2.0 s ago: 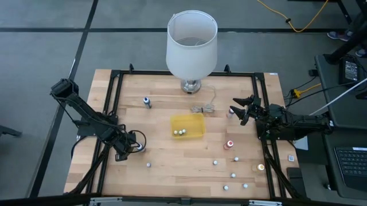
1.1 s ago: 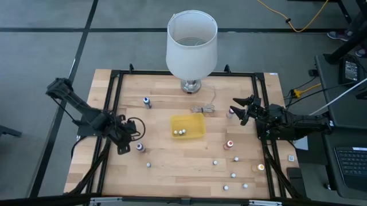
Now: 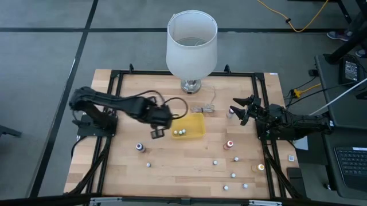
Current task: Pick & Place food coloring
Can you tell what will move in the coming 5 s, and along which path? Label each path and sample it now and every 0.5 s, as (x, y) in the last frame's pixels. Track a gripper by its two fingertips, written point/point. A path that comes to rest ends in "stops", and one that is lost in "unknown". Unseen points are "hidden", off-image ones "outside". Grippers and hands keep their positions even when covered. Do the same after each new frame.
robot's left gripper: (160, 116)/(160, 118) (181, 118)/(181, 120) (188, 125)/(189, 127) (191, 130)/(191, 132) (190, 131)/(191, 134) (190, 128)/(191, 131) (187, 118)/(189, 123) (183, 130)/(183, 140) (166, 147)/(161, 156) (149, 159)/(142, 167) (151, 161)/(144, 168)

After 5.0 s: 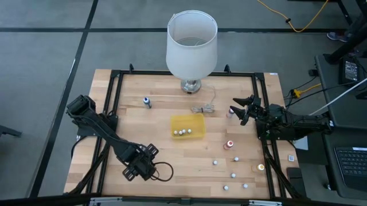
robot's left gripper: (151, 161)/(144, 168) (152, 162)/(145, 169) (153, 162)/(146, 169) (152, 163)/(149, 166) (151, 164)/(149, 166) (142, 158)/(140, 160) (136, 147)/(134, 149) (154, 129)/(153, 131) (182, 119)/(181, 122) (191, 122)/(192, 124) (195, 126)/(195, 129)

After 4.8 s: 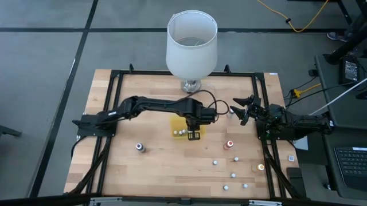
robot's left gripper: (194, 124)/(195, 127) (194, 128)/(194, 131) (197, 130)/(197, 133) (196, 130)/(196, 133) (195, 128)/(195, 132) (195, 125)/(196, 129) (194, 122)/(196, 127) (182, 116)/(185, 124) (166, 106)/(170, 114) (149, 95)/(154, 102) (143, 91)/(151, 99)

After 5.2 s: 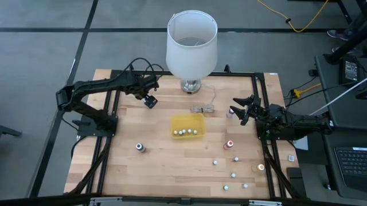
robot's left gripper: (141, 93)/(150, 100) (143, 97)/(152, 104) (144, 97)/(151, 103) (145, 98)/(150, 102) (146, 99)/(149, 101) (146, 99)/(149, 102) (151, 108)/(153, 112) (164, 109)/(166, 113) (173, 111)/(174, 115) (180, 112)/(181, 116) (180, 114)/(181, 118)

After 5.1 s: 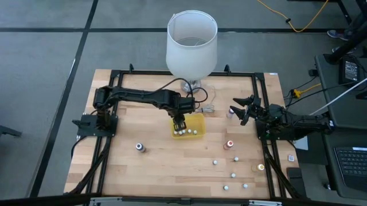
robot's left gripper: (181, 114)/(182, 118) (182, 115)/(183, 119) (181, 112)/(183, 119) (174, 108)/(177, 118) (160, 125)/(162, 136) (144, 134)/(148, 145) (138, 138)/(145, 146) (138, 143)/(146, 151) (140, 146)/(146, 151) (141, 141)/(145, 145) (147, 128)/(149, 133)

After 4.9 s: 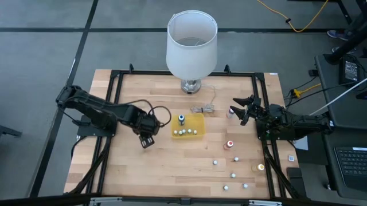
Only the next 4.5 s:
robot's left gripper: (146, 131)/(148, 136) (150, 120)/(151, 125) (161, 114)/(161, 119) (172, 112)/(172, 117) (174, 113)/(175, 118) (175, 116)/(175, 121) (177, 116)/(177, 122) (176, 119)/(176, 124) (176, 118)/(176, 124) (175, 114)/(176, 121)

